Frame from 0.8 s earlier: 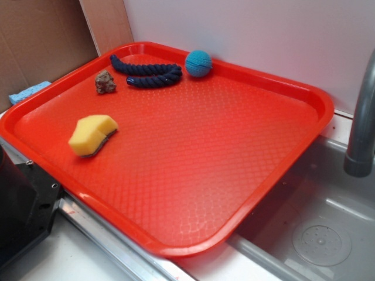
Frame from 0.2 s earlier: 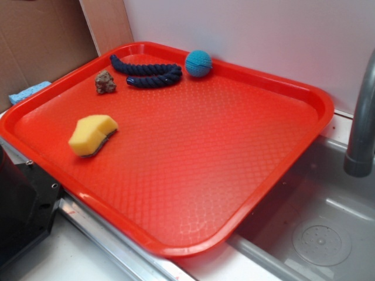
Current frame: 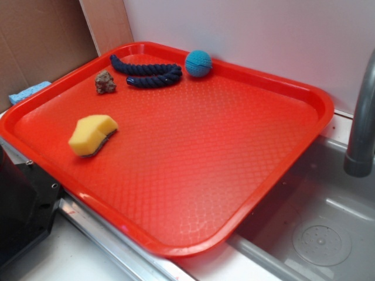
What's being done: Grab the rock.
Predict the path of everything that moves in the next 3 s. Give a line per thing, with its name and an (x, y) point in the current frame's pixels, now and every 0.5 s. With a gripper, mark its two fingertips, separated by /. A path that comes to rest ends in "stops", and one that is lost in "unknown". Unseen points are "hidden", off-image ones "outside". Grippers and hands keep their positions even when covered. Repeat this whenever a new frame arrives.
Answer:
brown rock: (105, 83) (105, 83) (105, 83) (105, 83) (105, 83) (105, 70) (106, 58)
robot's right gripper: outside (36, 31)/(85, 20) (58, 52)/(101, 38) (72, 73)/(111, 59) (87, 86)/(117, 74) (98, 87)/(118, 78) (98, 72)/(121, 67)

